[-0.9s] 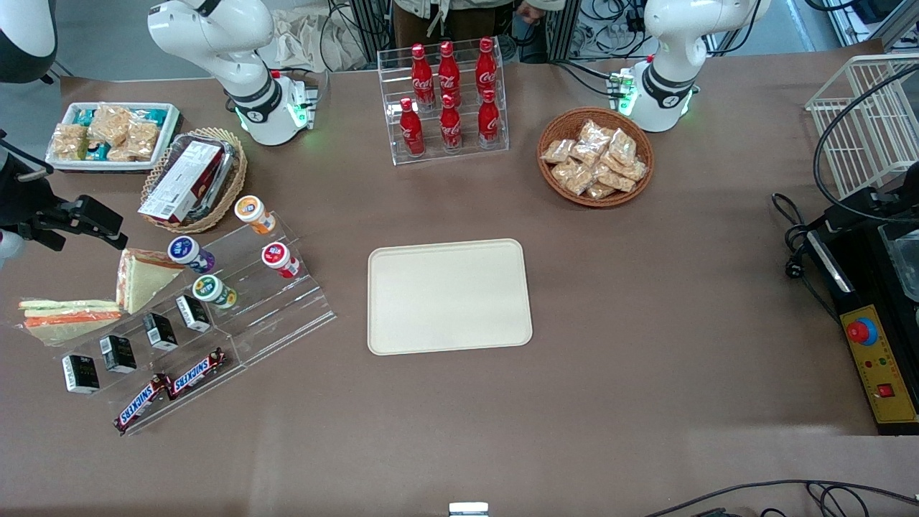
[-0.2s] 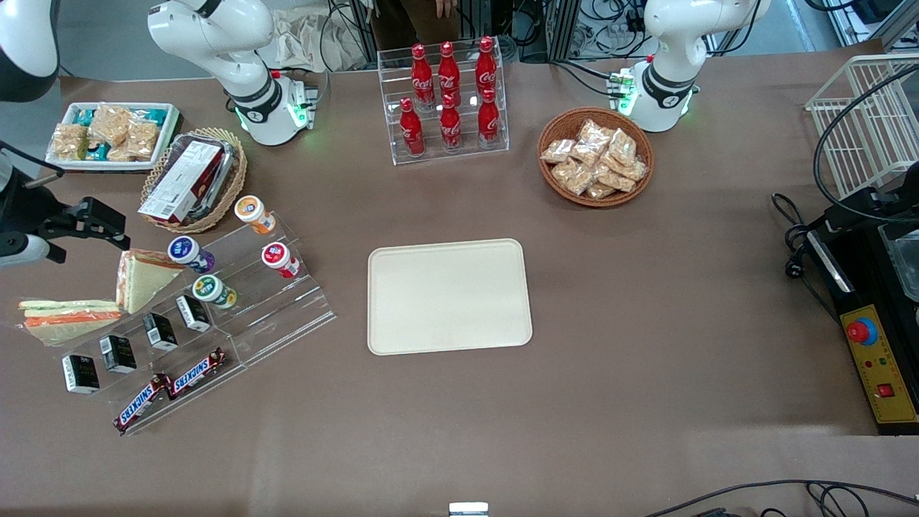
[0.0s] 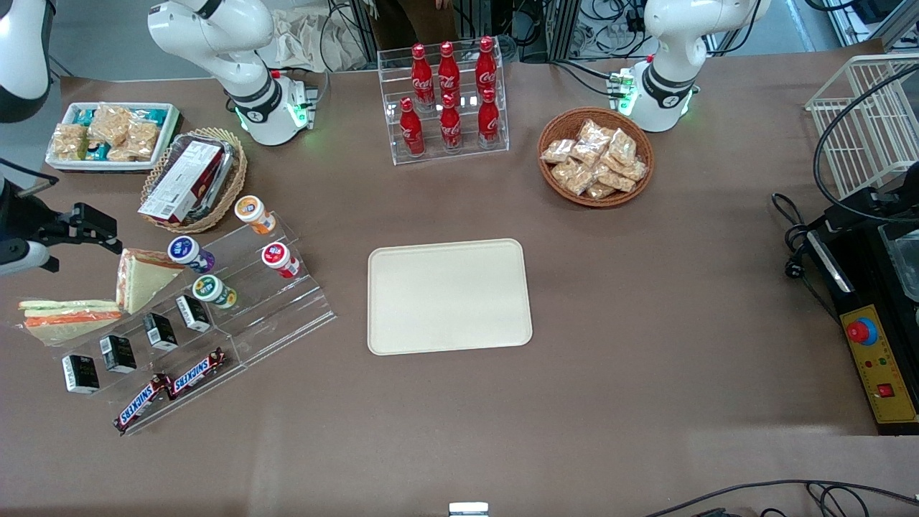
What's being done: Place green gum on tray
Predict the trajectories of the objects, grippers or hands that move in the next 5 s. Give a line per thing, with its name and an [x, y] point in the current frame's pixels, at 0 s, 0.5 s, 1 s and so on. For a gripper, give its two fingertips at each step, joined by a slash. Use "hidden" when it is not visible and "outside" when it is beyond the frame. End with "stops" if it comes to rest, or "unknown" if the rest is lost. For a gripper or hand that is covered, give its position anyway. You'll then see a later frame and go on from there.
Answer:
green gum bottle: [214, 292] [214, 292] [214, 292] [214, 292] [214, 292] [197, 289] [176, 285] [155, 282] [230, 261] [307, 242] [337, 253]
gripper: [64, 266]/[120, 249] [115, 278]/[162, 261] [151, 290]/[194, 274] [168, 304]/[210, 289] [187, 304]/[227, 289] [199, 301]/[224, 291] [192, 303]/[217, 294] [138, 287]/[168, 277] [176, 250]/[208, 244] [296, 241]/[326, 243] [356, 263]/[381, 268]

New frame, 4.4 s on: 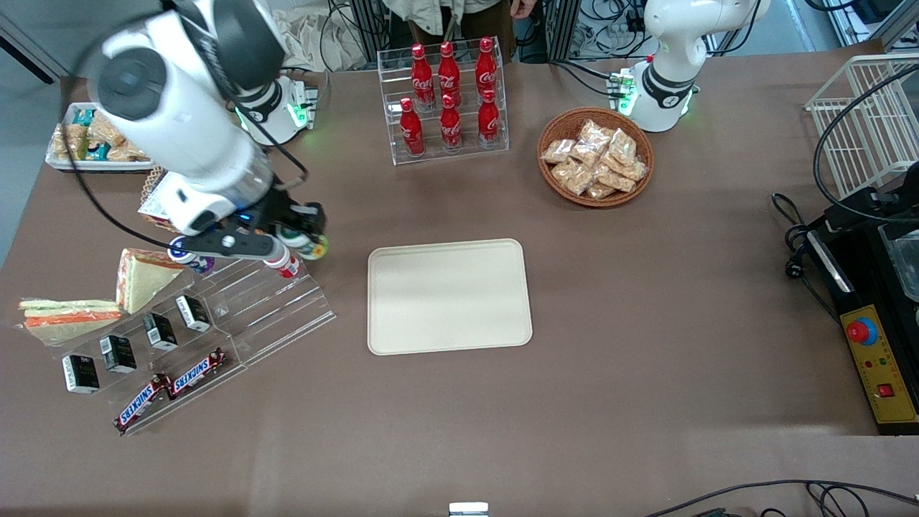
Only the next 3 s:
green gum bottle: [303, 241] [333, 251] [363, 261] [389, 270] stops
gripper: [287, 237]/[318, 239] [352, 263]/[377, 267] [370, 267]/[392, 272] [378, 269]/[401, 275] [373, 270]/[407, 278] [349, 241]/[391, 252] [249, 213]/[303, 217]

